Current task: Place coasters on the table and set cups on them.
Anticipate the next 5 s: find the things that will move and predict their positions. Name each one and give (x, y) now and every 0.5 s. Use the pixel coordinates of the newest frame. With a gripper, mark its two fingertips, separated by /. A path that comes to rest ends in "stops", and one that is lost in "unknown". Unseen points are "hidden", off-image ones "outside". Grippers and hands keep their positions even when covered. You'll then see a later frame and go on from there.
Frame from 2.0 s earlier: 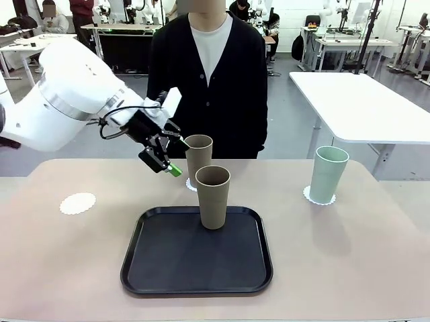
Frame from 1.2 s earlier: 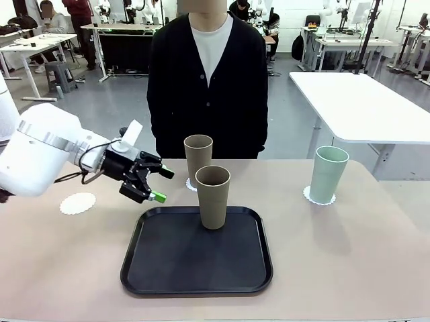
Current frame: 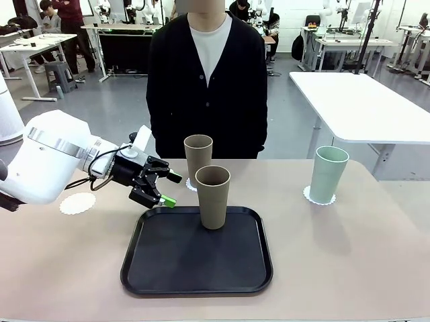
brown plastic cup: (213, 197) (213, 197) (213, 197) (213, 197) (213, 197) (214, 197) (216, 195) (210, 190) (204, 184) (197, 176) (188, 160)
robot's left gripper: (175, 204)/(181, 181) (177, 209)/(184, 188) (187, 207)/(193, 187) (194, 210)/(201, 191) (200, 213)/(206, 194) (208, 216)/(216, 196) (217, 217)/(224, 197) (229, 211)/(230, 206) (221, 215)/(228, 198) (199, 197)/(211, 181) (191, 185)/(203, 169)

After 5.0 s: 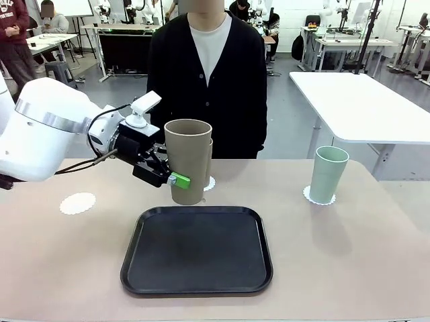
brown plastic cup: (188, 160) (160, 151) (110, 142) (83, 143) (74, 148) (67, 153) (67, 161) (66, 165) (65, 170) (64, 173) (64, 177)
robot's left gripper: (191, 185)/(203, 169) (174, 177)/(185, 161) (115, 160)/(124, 147) (79, 164)/(89, 151) (75, 168)/(85, 154) (77, 172)/(87, 157) (73, 182)/(83, 164) (73, 183)/(82, 168) (72, 188)/(81, 173) (70, 190)/(80, 176) (71, 195)/(81, 181)

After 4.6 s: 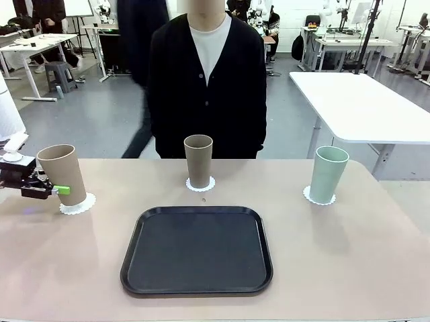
brown plastic cup: (64, 174) (65, 178) (65, 182) stops
robot's left gripper: (71, 191)/(80, 177) (71, 196)/(81, 182) (70, 199)/(81, 183) (65, 201)/(78, 183) (54, 202)/(67, 183) (39, 199)/(51, 180) outside outside (10, 155)/(3, 143) (3, 156)/outside (6, 153)/(2, 146)

